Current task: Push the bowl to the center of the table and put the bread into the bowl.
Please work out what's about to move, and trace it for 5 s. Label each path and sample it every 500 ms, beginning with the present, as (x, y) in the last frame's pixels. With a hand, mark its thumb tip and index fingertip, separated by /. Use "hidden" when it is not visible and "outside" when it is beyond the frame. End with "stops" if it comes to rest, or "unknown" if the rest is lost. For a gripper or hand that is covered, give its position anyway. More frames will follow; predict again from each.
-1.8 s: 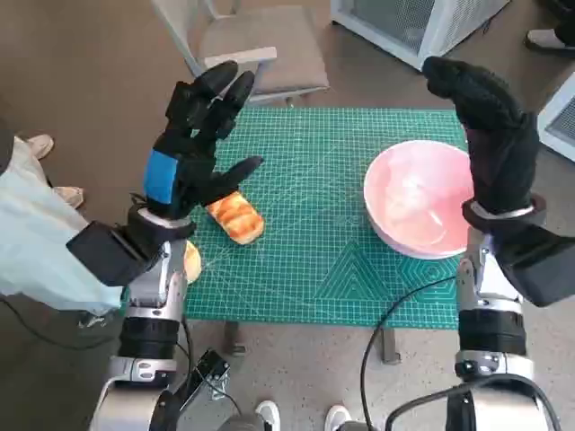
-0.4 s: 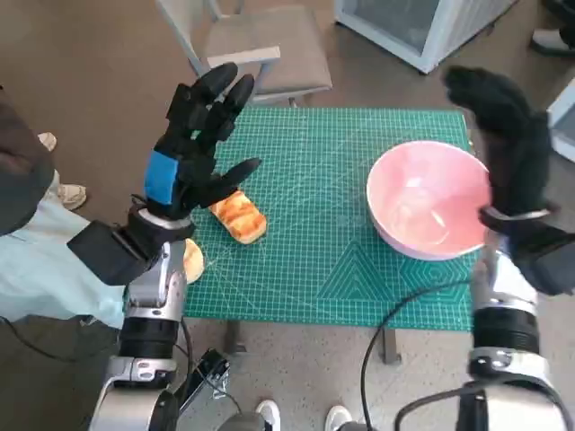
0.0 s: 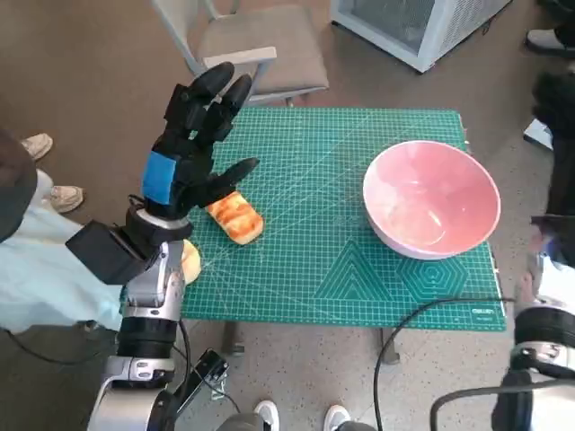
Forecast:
pink bowl: (431, 199) (431, 199) (431, 199) (415, 200) (391, 203) (368, 206) (348, 209) stops
left robot hand: (257, 162)/(232, 66) (256, 162)/(232, 66) (246, 164)/(218, 68) (242, 166)/(215, 72) (237, 166)/(209, 72) (233, 167)/(204, 73) (228, 168)/(200, 75) (222, 174)/(202, 84) (215, 176)/(210, 89) (214, 180)/(231, 99) (210, 193)/(245, 129)
right robot hand: (573, 124)/(538, 81) (573, 135)/(538, 124) (559, 154)/(508, 157) (524, 158)/(485, 160) (499, 152)/(460, 153) (474, 145)/(436, 147) (458, 135)/(418, 136) (475, 109)/(426, 105) (494, 96)/(419, 77) (507, 119)/(401, 76) (512, 140)/(401, 89)

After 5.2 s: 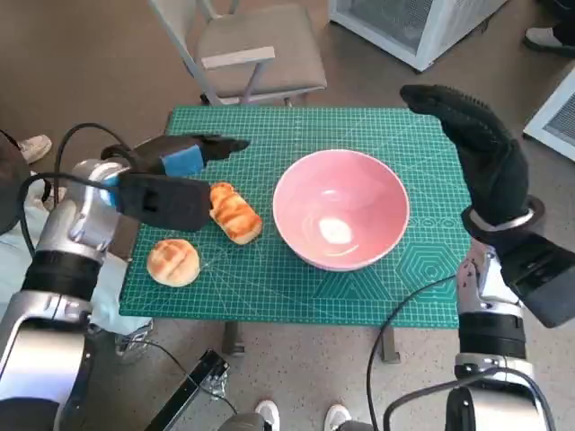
oblong bread loaf: (234, 214) (234, 214) (234, 214) (236, 218) (229, 221) (217, 161) (263, 151) (315, 172) (325, 184) (348, 207) (354, 215)
left robot hand: (205, 198)/(248, 144) (198, 207)/(238, 163) (204, 219)/(249, 183) (211, 228)/(256, 200) (207, 227)/(249, 199) (189, 173)/(233, 134) (236, 160)/(282, 120) (290, 175)/(338, 140) (301, 193)/(347, 154) (310, 193)/(360, 136) (254, 184)/(301, 123)
right robot hand: (514, 143)/(402, 91) (520, 146)/(406, 93) (520, 153)/(404, 98) (522, 158)/(405, 100) (525, 161)/(408, 101) (525, 160)/(409, 101) (524, 159)/(407, 101) (523, 157)/(407, 99) (528, 159)/(409, 100) stops

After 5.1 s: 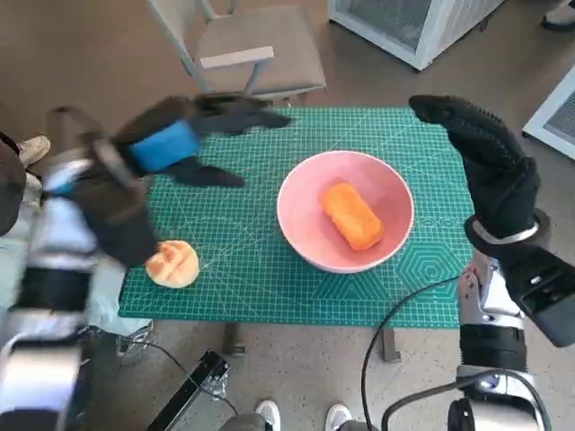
round bread bun: (175, 262) (175, 262) (175, 262) (175, 262) (175, 262) (179, 254) (196, 220) (234, 137) (320, 159) (343, 199) (329, 239)
left robot hand: (243, 182)/(289, 120) (183, 214)/(223, 154) (161, 248)/(199, 190) (160, 265)/(199, 212) (159, 272)/(203, 228) (162, 270)/(202, 232) (178, 238)/(221, 200) (218, 163)/(261, 111) (302, 179)/(348, 137) (325, 215)/(375, 178) (331, 214)/(380, 155)
right robot hand: (531, 161)/(411, 101) (522, 159)/(404, 104) (515, 155)/(397, 104) (514, 153)/(396, 103) (515, 153)/(395, 103) (517, 152)/(397, 101) (518, 152)/(398, 100) (516, 150)/(395, 98) (517, 152)/(396, 99) (524, 156)/(403, 99) (535, 160)/(417, 101)

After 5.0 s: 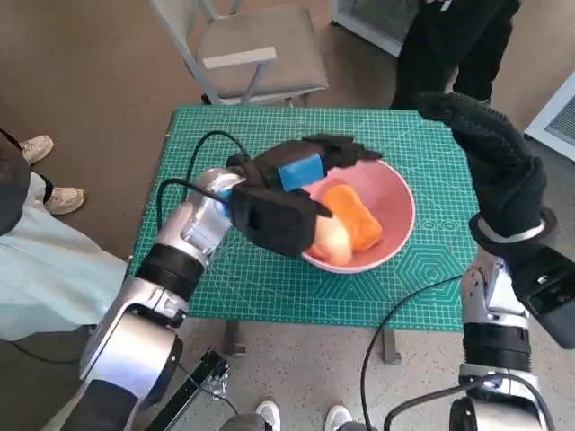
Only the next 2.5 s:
round bread bun: (329, 239) (319, 218) (326, 227) (330, 232) stops
left robot hand: (331, 214)/(380, 155) (333, 167)/(358, 93) (302, 155)/(299, 74) (275, 147)/(251, 62) (258, 148)/(231, 62) (254, 149)/(226, 60)
right robot hand: (535, 160)/(417, 101) (539, 156)/(420, 100) (542, 143)/(428, 83) (541, 131)/(431, 71) (537, 123)/(427, 67) (535, 121)/(427, 66)

